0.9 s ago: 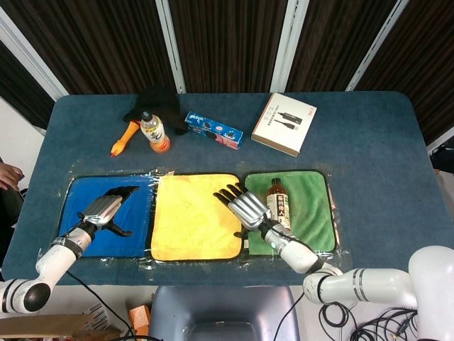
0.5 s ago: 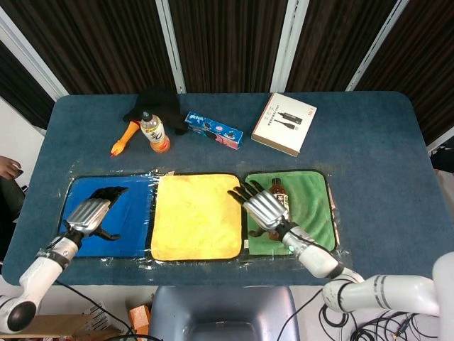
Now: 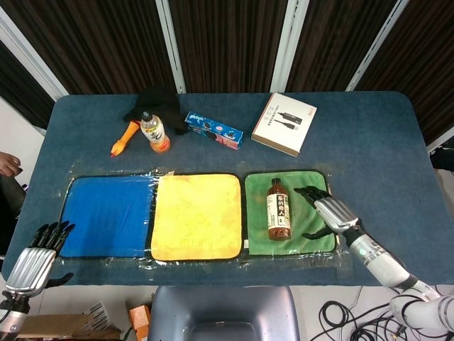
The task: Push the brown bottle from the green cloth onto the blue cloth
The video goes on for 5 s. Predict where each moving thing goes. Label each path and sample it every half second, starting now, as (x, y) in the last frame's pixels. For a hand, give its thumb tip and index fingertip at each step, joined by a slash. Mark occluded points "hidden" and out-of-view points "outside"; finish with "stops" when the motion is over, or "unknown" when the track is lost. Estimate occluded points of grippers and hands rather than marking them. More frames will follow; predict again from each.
brown tea bottle: (278, 210) (278, 210) (278, 210) (274, 210) (259, 211) (243, 212) (227, 212) (213, 212) (198, 212) (180, 213) (165, 214)
left robot hand: (73, 274)/(75, 225) (69, 281)/(70, 232) (67, 282)/(68, 232) (66, 281)/(68, 232) (64, 281)/(65, 232) (62, 282)/(61, 233) (58, 282)/(56, 233) (54, 283)/(52, 234) (52, 284)/(48, 235) (48, 285)/(44, 236) (44, 284)/(38, 235)
right robot hand: (302, 234)/(294, 190) (314, 239)/(310, 202) (303, 233)/(294, 205) (293, 232)/(286, 205) (279, 235)/(270, 208) (262, 237)/(253, 209) (242, 232)/(236, 203) (227, 235)/(222, 206) (212, 235)/(209, 206) (194, 239)/(191, 209) (177, 242)/(175, 210)
human hand: (21, 164)/(18, 172) (18, 166)/(16, 173) (17, 166)/(15, 174) (16, 166)/(14, 175) (17, 167)/(14, 175) (17, 167)/(14, 175) (16, 167)/(13, 176) (16, 168)/(13, 177) (8, 159)/(6, 169) (5, 158)/(4, 171) (20, 161)/(22, 171)

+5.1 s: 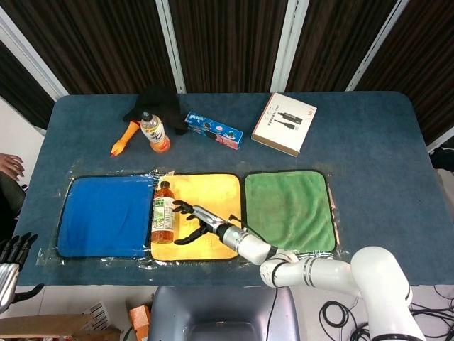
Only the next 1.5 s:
brown tea bottle: (163, 214) (144, 214) (134, 214) (129, 215)
left robot hand: (43, 284)/(38, 235) (37, 284)/(28, 234) (31, 284)/(21, 235) (32, 286)/(22, 236)
right robot hand: (175, 242)/(172, 210) (156, 245)/(156, 212) (144, 249)/(144, 216) (146, 251)/(146, 215)
human hand: (23, 161)/(24, 170) (19, 168)/(18, 178) stops

